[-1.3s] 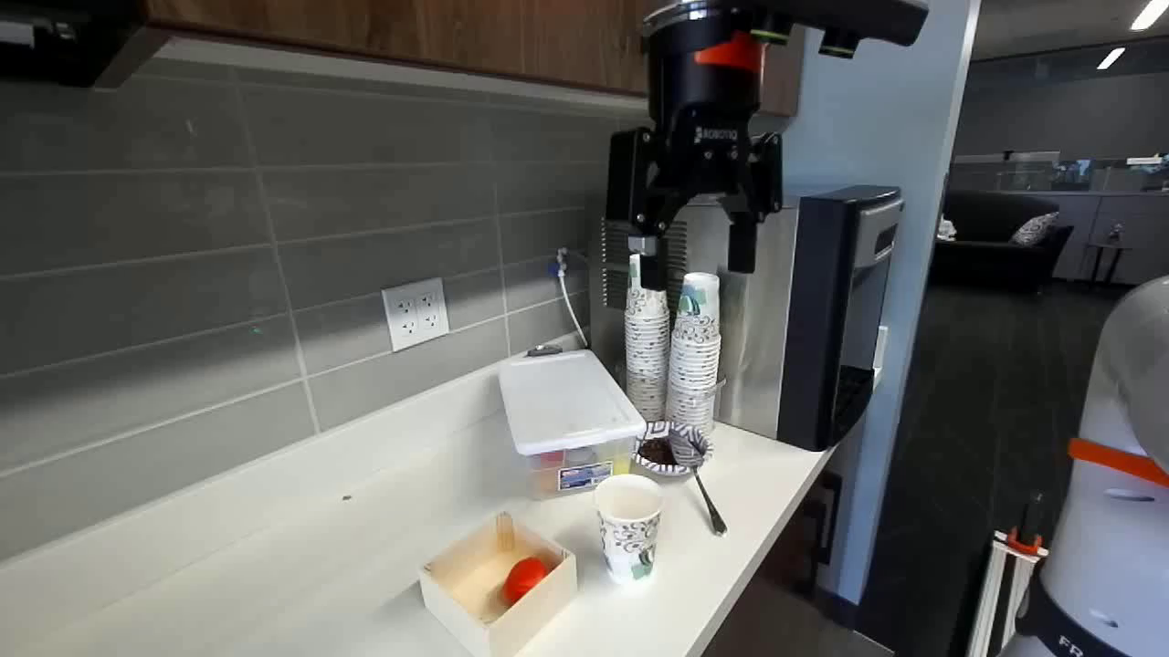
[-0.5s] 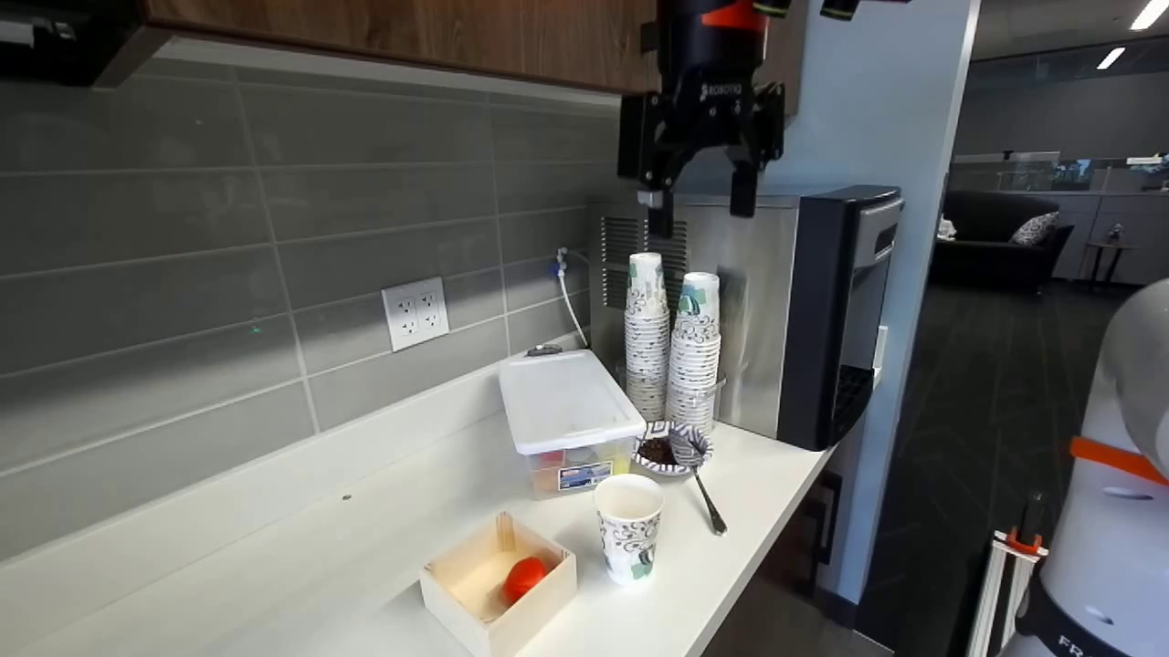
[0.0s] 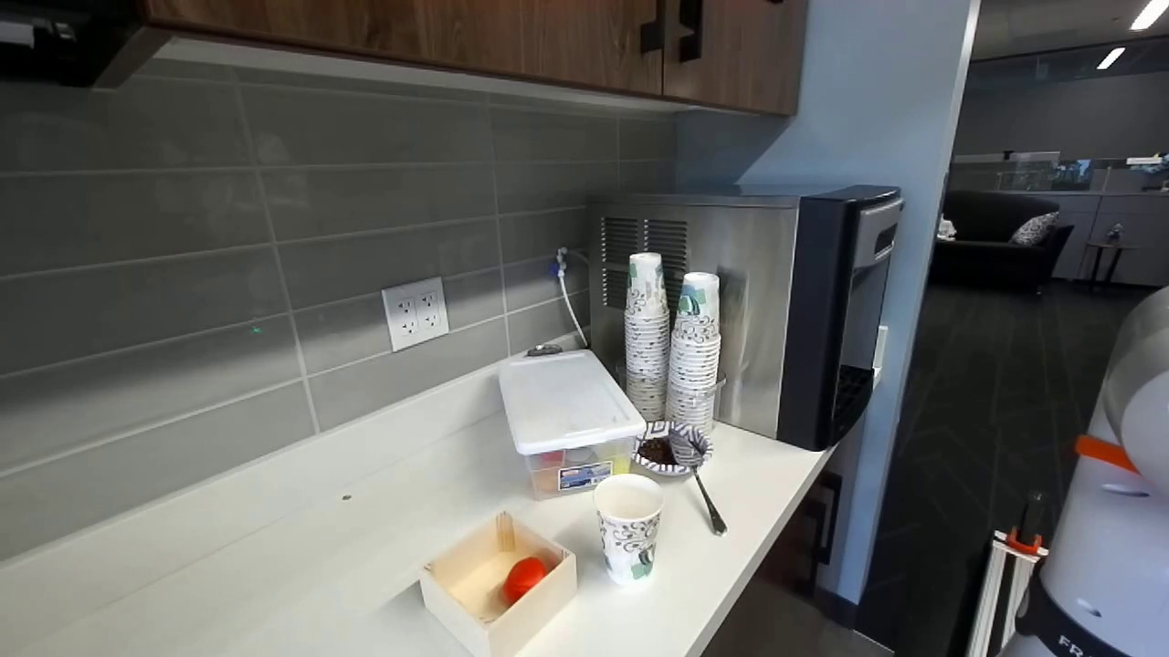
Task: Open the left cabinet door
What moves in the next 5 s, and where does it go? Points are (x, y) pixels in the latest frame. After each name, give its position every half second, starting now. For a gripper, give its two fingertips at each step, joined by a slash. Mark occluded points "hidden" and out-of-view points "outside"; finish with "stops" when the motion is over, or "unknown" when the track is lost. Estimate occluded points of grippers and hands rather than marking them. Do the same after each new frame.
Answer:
gripper: (770, 1)/(694, 26) outside outside outside outside outside outside outside stops

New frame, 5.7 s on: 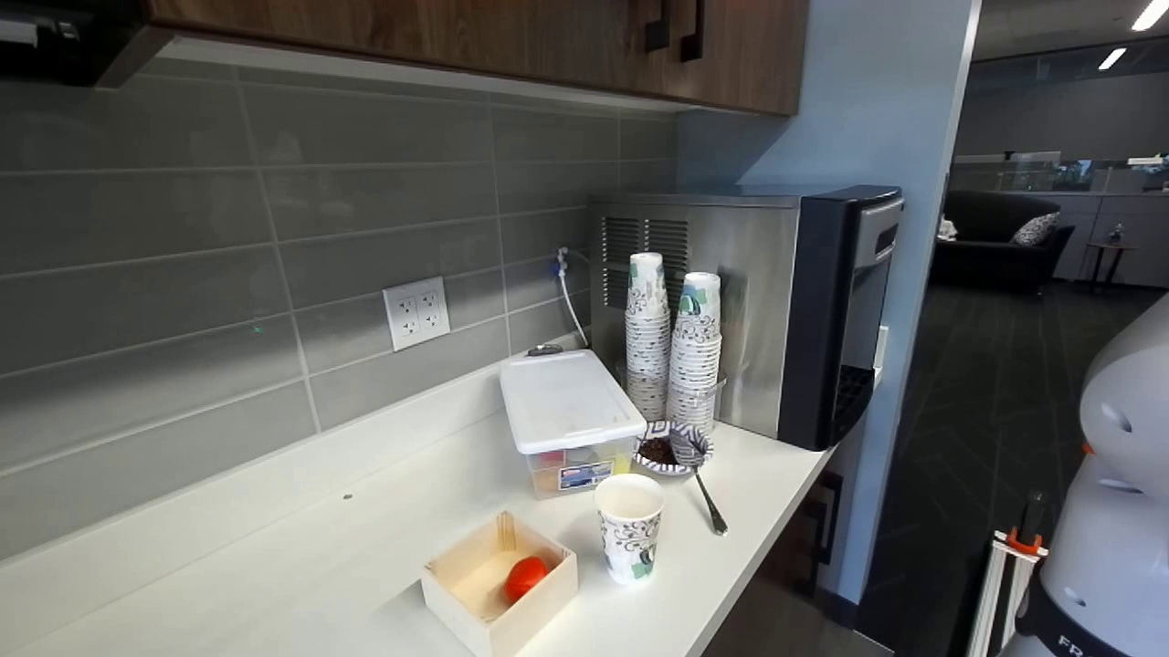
dark wooden cabinet door: (457, 35) (467, 33) (486, 31) (513, 28) (541, 24) (559, 22) (568, 21) (567, 20) (568, 20) (564, 21) (553, 23)

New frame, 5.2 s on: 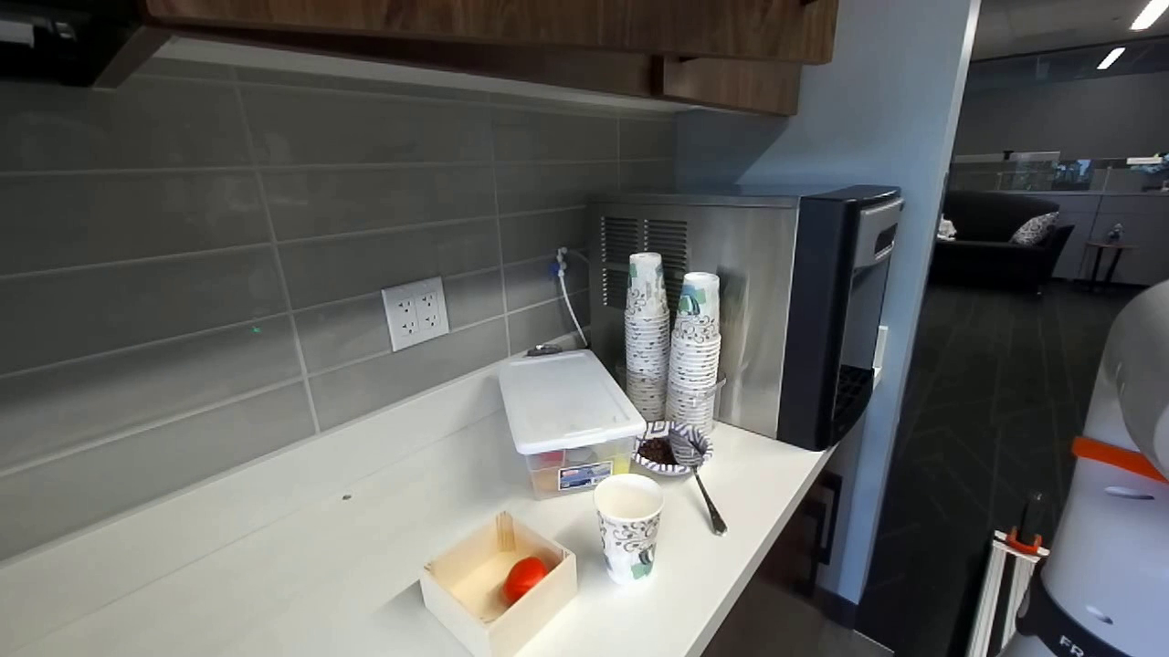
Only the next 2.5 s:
dark wooden cabinet door: (548, 24) (527, 27) (501, 30) (480, 32) (465, 33) (453, 35)

